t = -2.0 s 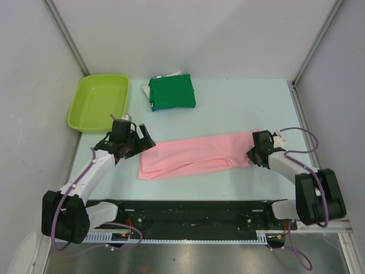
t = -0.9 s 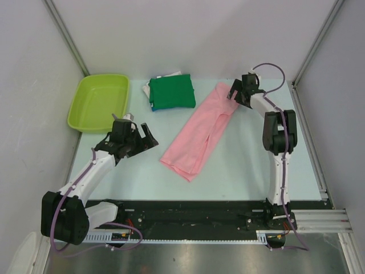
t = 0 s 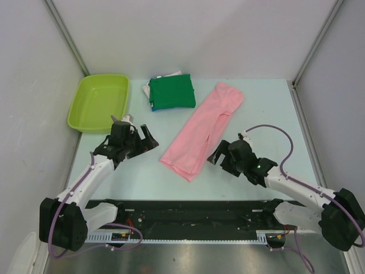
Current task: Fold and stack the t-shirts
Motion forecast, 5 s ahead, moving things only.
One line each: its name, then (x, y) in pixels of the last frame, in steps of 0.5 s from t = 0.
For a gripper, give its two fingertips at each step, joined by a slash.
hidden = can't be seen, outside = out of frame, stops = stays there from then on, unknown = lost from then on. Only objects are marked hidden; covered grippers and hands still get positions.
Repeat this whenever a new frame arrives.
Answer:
pink t-shirt: (201, 132) (201, 132) (201, 132) (202, 133) (209, 135) (216, 142) (218, 143) stops
robot's left gripper: (142, 151)/(157, 144) (142, 153)/(157, 146) (141, 154)/(157, 147) (141, 155)/(157, 148) (152, 160)/(168, 155) (171, 177)/(187, 176) (183, 190)/(198, 190) (195, 190)/(207, 190) (200, 192)/(200, 192) stops
robot's right gripper: (208, 159)/(224, 167) (194, 164)/(208, 174) (185, 162)/(193, 169) (195, 171)/(195, 171) (216, 175)/(216, 175) (232, 183)/(235, 184) (229, 179)/(247, 187) (229, 187)/(244, 196) (230, 187)/(245, 196) (233, 187)/(246, 195) (230, 190)/(236, 194)

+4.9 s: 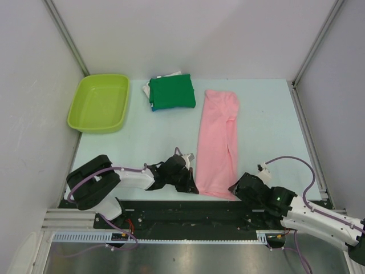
pink t-shirt: (217, 144) (217, 146) (219, 138) (219, 129) (219, 127) (219, 126) (219, 126) (219, 125) (220, 124) stops
robot's left gripper: (198, 192)/(198, 192) (196, 193)/(196, 193) (201, 172)/(201, 172) (208, 145)/(208, 145) (205, 144)/(205, 144) (204, 132)/(204, 132) (195, 105)/(208, 99) (186, 151)/(199, 147) (191, 152)/(202, 148) stops
robot's right gripper: (230, 189)/(237, 194) (233, 194)/(233, 194) (237, 176)/(237, 176) (239, 151)/(239, 151) (237, 138)/(237, 138) (234, 133)/(234, 133) (237, 109)/(247, 122) (217, 122)/(233, 129) (208, 141)/(223, 147) (214, 128)/(228, 135) (223, 114)/(235, 122)

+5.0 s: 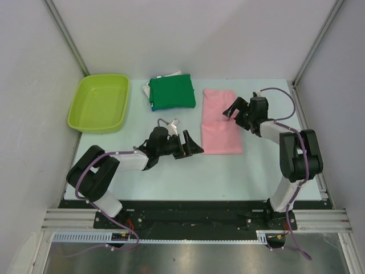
pink t-shirt: (221, 122) (221, 122) (221, 122) (221, 123) (220, 124) (218, 127) (212, 141) (206, 157) (206, 150) (206, 142) (206, 140)
robot's left gripper: (193, 154)/(203, 150) (192, 160)/(204, 157) (200, 153)/(211, 150) (209, 152)/(209, 152) (207, 154)/(207, 154) (206, 156)/(206, 156) (196, 174)/(196, 174) (189, 187)/(189, 187) (190, 151)/(190, 151) (197, 137)/(197, 137) (195, 129)/(195, 129)
robot's right gripper: (224, 113)/(236, 121) (241, 132)/(257, 140) (239, 146)/(254, 155) (238, 147)/(253, 155) (235, 147)/(246, 156) (237, 152)/(237, 153) (229, 167)/(229, 167) (225, 188)/(225, 188) (225, 148)/(225, 148) (223, 132)/(223, 132) (223, 126)/(223, 126)

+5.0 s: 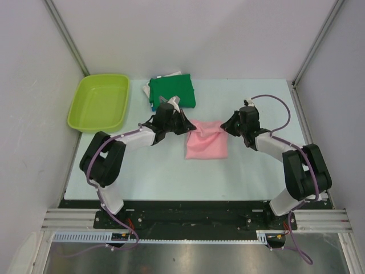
robot's left gripper: (195, 128)/(195, 128) (182, 110)/(194, 103) (194, 135)/(205, 132) (202, 141)/(210, 138) (202, 145)/(210, 142) (200, 126)/(210, 124) (156, 147)/(171, 139) (146, 157)/(160, 147) (147, 156)/(160, 146) (151, 156)/(163, 147) (170, 164)/(179, 154)
robot's right gripper: (222, 126)/(222, 126) (219, 109)/(232, 117) (207, 94)/(220, 100) (200, 107)/(207, 116) (207, 110)/(214, 119) (212, 97)/(227, 100) (206, 151)/(220, 136) (210, 166)/(212, 151) (212, 153)/(216, 142) (214, 149)/(214, 149) (217, 154)/(217, 154)

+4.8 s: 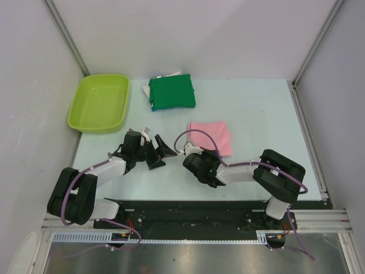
pink t-shirt: (210, 139) (210, 145) (210, 147) (209, 150) (210, 152) (209, 134) (197, 106) (184, 90) (175, 85) (168, 90) (168, 90)
robot's left gripper: (166, 163)/(176, 154) (180, 164)/(187, 153) (191, 162)/(197, 150) (198, 155)/(203, 143) (202, 151)/(202, 149) (207, 124)/(207, 124) (198, 88)/(198, 88) (180, 82)/(180, 82) (169, 77)/(169, 77) (154, 89)/(159, 77) (128, 108)/(140, 96)
robot's right gripper: (217, 151)/(217, 151) (218, 157)/(218, 157) (217, 158)/(217, 158) (216, 161)/(216, 161) (216, 164)/(216, 164) (212, 170)/(226, 159) (206, 161)/(226, 157) (197, 174)/(216, 170) (192, 177)/(211, 172) (192, 177)/(211, 172) (196, 165)/(215, 163)

